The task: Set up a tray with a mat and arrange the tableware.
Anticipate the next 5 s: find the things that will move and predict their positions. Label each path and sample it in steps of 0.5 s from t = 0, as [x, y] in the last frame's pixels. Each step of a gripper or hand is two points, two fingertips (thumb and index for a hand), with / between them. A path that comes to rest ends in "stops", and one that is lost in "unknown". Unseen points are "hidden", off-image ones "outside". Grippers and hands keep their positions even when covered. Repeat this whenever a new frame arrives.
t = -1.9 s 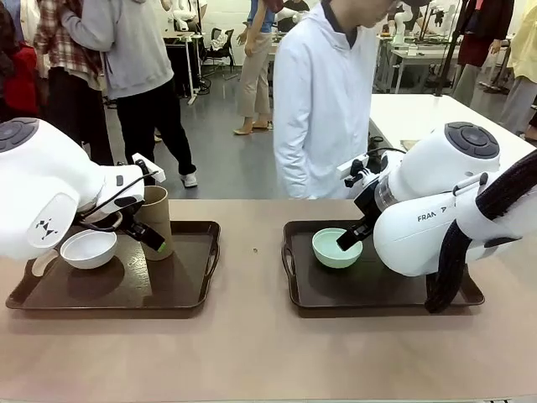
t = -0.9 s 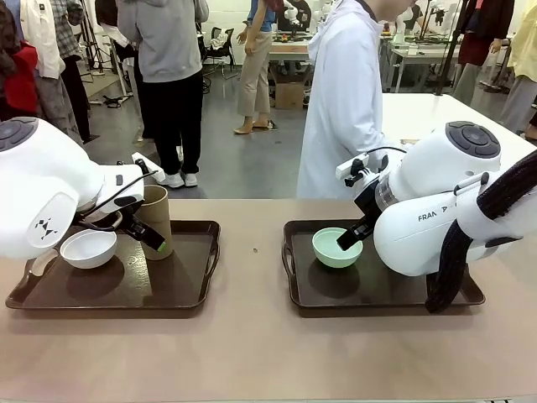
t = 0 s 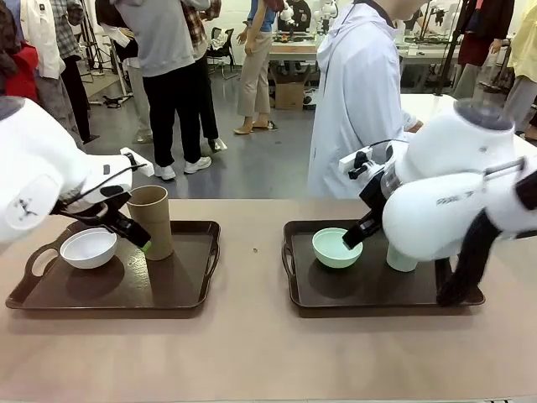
beige cloth mat: hidden hidden [451, 113] [443, 119] [428, 129] [401, 138] [331, 145] [241, 148] [195, 156] [155, 164] [144, 172]
hand on the left: outside [461, 139]/[470, 144] [451, 116]/[461, 120] [438, 108]/[447, 115] [423, 121]/[428, 130] [386, 130]/[388, 138] [311, 134]/[308, 142] [225, 133]/[218, 140] [181, 139]/[174, 144] [140, 147]/[132, 151] [118, 159]/[110, 163]
hand on the right: [424, 128]/[432, 133] [433, 126]/[443, 131] [435, 108]/[446, 113] [431, 102]/[440, 107] [421, 112]/[428, 117] [407, 120]/[414, 125] [347, 131]/[353, 136] [260, 136]/[264, 147] [215, 148]/[219, 159] [178, 158]/[181, 169] [174, 162]/[179, 174]
robot's left gripper: [146, 247]/[118, 230] [111, 243]/[81, 223] [105, 199]/[83, 195] [41, 201]/[40, 213] [19, 234]/[14, 253] stops
robot's right gripper: [376, 226]/[347, 245] [443, 229]/[409, 251] [480, 231]/[450, 235] [521, 241]/[500, 227] outside stops

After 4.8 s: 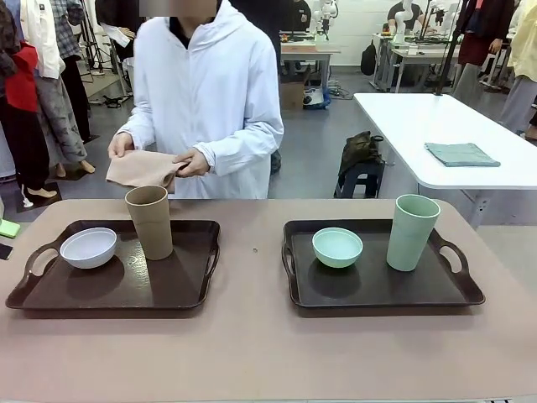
beige cloth mat: [144, 170] [144, 176] [146, 177] [149, 176] [153, 174] [159, 168] [173, 168] [179, 171] [179, 171] [173, 167] [165, 161]
hand on the left: [121, 155]/[112, 159] [114, 164]/[105, 168] [116, 164]/[107, 169] [120, 162]/[111, 167] [124, 159]/[115, 164] [130, 154]/[121, 162] [142, 156]/[138, 171] [158, 139]/[156, 154] [162, 135]/[164, 147] [148, 131]/[149, 142] [130, 127]/[129, 138]
hand on the right: [173, 161]/[177, 173] [175, 164]/[183, 176] [178, 165]/[186, 176] [181, 165]/[188, 176] [184, 163]/[190, 174] [182, 150]/[190, 164] [172, 130]/[183, 140] [166, 132]/[178, 145] [172, 139]/[183, 151] [185, 137]/[194, 148] [199, 132]/[206, 143]
robot's left gripper: [18, 234]/[12, 254] [18, 235]/[12, 254] [18, 235]/[12, 254] [18, 235]/[12, 254] [18, 235]/[12, 254] [21, 225]/[6, 239] [3, 204]/outside [3, 171]/outside [4, 175]/outside [29, 181]/outside [46, 197]/[6, 206]
robot's right gripper: outside outside outside outside outside outside/[528, 233] [404, 169]/[387, 182] [317, 172]/[297, 194] [317, 173]/[297, 195] [285, 161]/[273, 190] [228, 168]/[225, 196]

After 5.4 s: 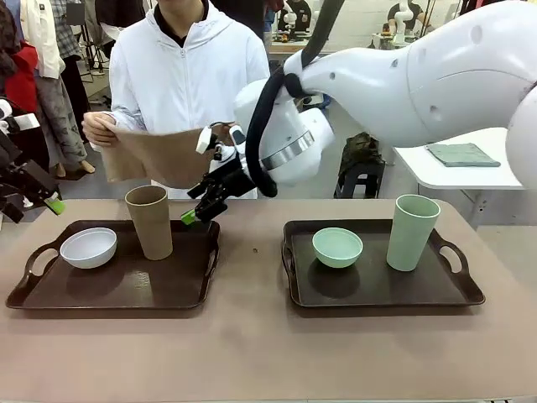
beige cloth mat: [159, 156] [164, 144] [172, 153] [178, 160] [172, 164] [169, 163] [173, 162] [176, 163] [174, 167] stops
hand on the left: [115, 123]/[112, 134] [106, 115]/[103, 129] [138, 110]/[136, 120] [162, 108]/[159, 116] [152, 118]/[141, 127] [146, 118]/[135, 126] [159, 114]/[153, 125] [166, 114]/[163, 125] [166, 119]/[163, 127] stops
hand on the right: [210, 128]/[215, 139] [225, 115]/[232, 126] [192, 106]/[196, 114] [165, 102]/[167, 108] [164, 120]/[166, 126] [174, 132]/[176, 139] [170, 121]/[171, 127] [167, 117]/[169, 123] [168, 122]/[170, 128] [171, 123]/[173, 129] [174, 127]/[175, 132]
robot's left gripper: [59, 212]/[21, 220] [64, 212]/[28, 219] [66, 217]/[28, 224] [71, 238]/[32, 240] [74, 242]/[34, 243] [77, 247]/[38, 248] [78, 250]/[39, 251] [80, 251]/[42, 252] [85, 248]/[49, 249] [85, 247]/[60, 248] [77, 250]/[71, 251]
robot's right gripper: [192, 195]/[186, 218] [186, 201]/[178, 222] [183, 208]/[176, 229] [175, 227]/[171, 249] [173, 226]/[167, 245] [176, 221]/[168, 240] [165, 220]/[158, 239] [150, 218]/[143, 238] [144, 225]/[139, 240] [139, 229]/[138, 235] [139, 231]/[138, 233]

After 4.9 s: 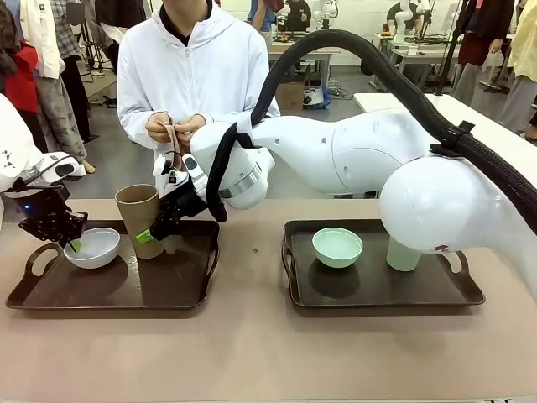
white bowl: [92, 248] [94, 247] [92, 241] [71, 200] [52, 164] stops
tall brown cup: [141, 220] [141, 217] [142, 206] [145, 169] [148, 142] stops
beige cloth mat: [174, 168] [174, 170] [171, 170] [170, 153] [170, 143] [158, 168] [144, 201] [130, 241] [116, 280] [116, 277] [117, 270]
hand on the left: [169, 121]/[167, 129] [160, 126]/[159, 135] [144, 128]/[140, 138] [110, 94]/[111, 106] [82, 69]/[87, 83] [61, 114]/[54, 124] [45, 156]/[32, 166] [31, 197]/[18, 208] [17, 238]/[4, 250] [103, 204]/[84, 214] [80, 202]/[70, 207]
hand on the right: [175, 124]/[175, 129] [171, 138]/[175, 145] outside outside outside [211, 144]/[216, 155] [212, 170]/[218, 181] [213, 212]/[220, 225] [214, 254]/[222, 268] [208, 222]/[221, 228] [204, 204]/[215, 207]
robot's left gripper: [75, 250]/[73, 250] [75, 248]/[74, 248] [73, 244]/[71, 244] [48, 195]/[46, 195] [26, 163]/[24, 163] stops
robot's right gripper: [142, 226]/[139, 237] [142, 225]/[139, 237] [145, 209]/[140, 225] [156, 160]/[149, 179] [159, 148]/[149, 170] stops

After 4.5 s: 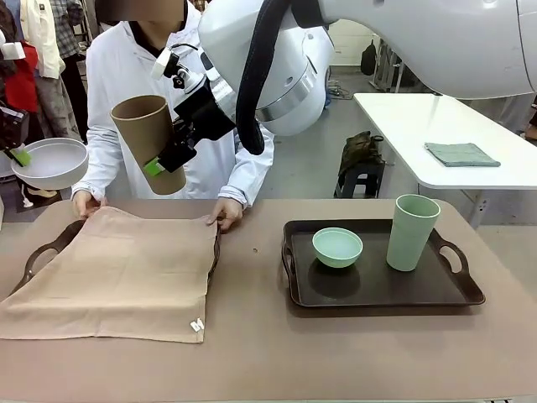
white bowl: [50, 164] [50, 164] [50, 164] [50, 164] [50, 164] [50, 164] [52, 167] [62, 184] [75, 205] [86, 222] [87, 231]
tall brown cup: [149, 144] [149, 144] [149, 144] [149, 144] [149, 144] [149, 144] [150, 146] [153, 164] [157, 187] [159, 206] [164, 222]
hand on the left: [103, 204]/[84, 214] [80, 202]/[70, 207] [90, 216]/[84, 214] [128, 207]/[121, 208] [166, 198]/[158, 201] outside outside outside outside outside outside
hand on the right: [208, 222]/[221, 228] [204, 204]/[215, 207] [207, 217]/[218, 219] [223, 207]/[231, 211] [238, 196]/[244, 202] outside outside outside outside [288, 196]/[293, 202] outside
robot's left gripper: [26, 163]/[24, 163] [26, 163]/[24, 163] [26, 163]/[24, 163] [26, 163]/[24, 163] [26, 163]/[24, 163] [26, 163]/[24, 163] [26, 164]/[24, 164] [39, 199]/[37, 199] [58, 220]/[57, 220] [65, 222]/[64, 222] [67, 230]/[66, 230]
robot's right gripper: [159, 148]/[149, 170] [159, 148]/[149, 170] [159, 148]/[149, 170] [159, 148]/[149, 170] [159, 148]/[149, 170] [159, 148]/[149, 170] [159, 149]/[149, 170] [160, 170]/[150, 191] [164, 202]/[155, 222] [163, 208]/[155, 228] [165, 224]/[159, 242]

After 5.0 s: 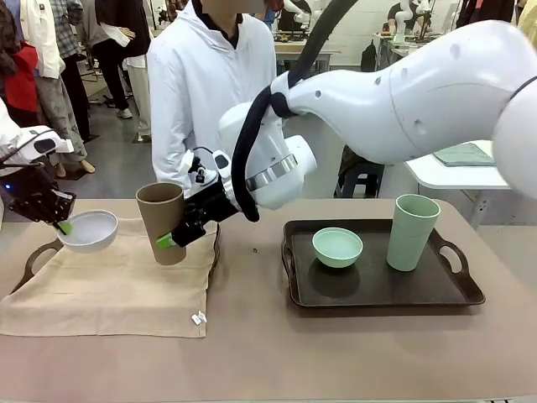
white bowl: [87, 231] [99, 242] [105, 245] stops
tall brown cup: [164, 222] [164, 232] stops
green cloth mat: [461, 154] [461, 154] [461, 154] [461, 154] [461, 154] [462, 154] [461, 149] [452, 132] [441, 140] [430, 149] [372, 157]
hand on the left: outside outside outside outside [460, 161]/[462, 168] [469, 157]/[473, 165] [476, 150]/[482, 158] [469, 134]/[476, 142] [442, 138]/[446, 147] [415, 142]/[416, 152] [350, 149]/[349, 158]
hand on the right: outside outside outside outside outside outside [445, 131]/[456, 135] [438, 114]/[454, 115] [430, 123]/[445, 125] [421, 131]/[435, 134] [378, 138]/[389, 142]
robot's left gripper: [67, 230]/[66, 230] [79, 242]/[77, 242] [89, 245]/[78, 245] [95, 237]/[64, 239] [82, 224]/[50, 226] [77, 203]/[45, 204] [88, 186]/[53, 185] [89, 172]/[50, 171] stops
robot's right gripper: [165, 224]/[159, 242] [165, 232]/[160, 251] [170, 233]/[165, 255] [177, 237]/[170, 258] [209, 228]/[200, 249] [249, 204]/[226, 219] [286, 189]/[248, 203] [310, 175]/[264, 189] [301, 172]/[256, 186] stops

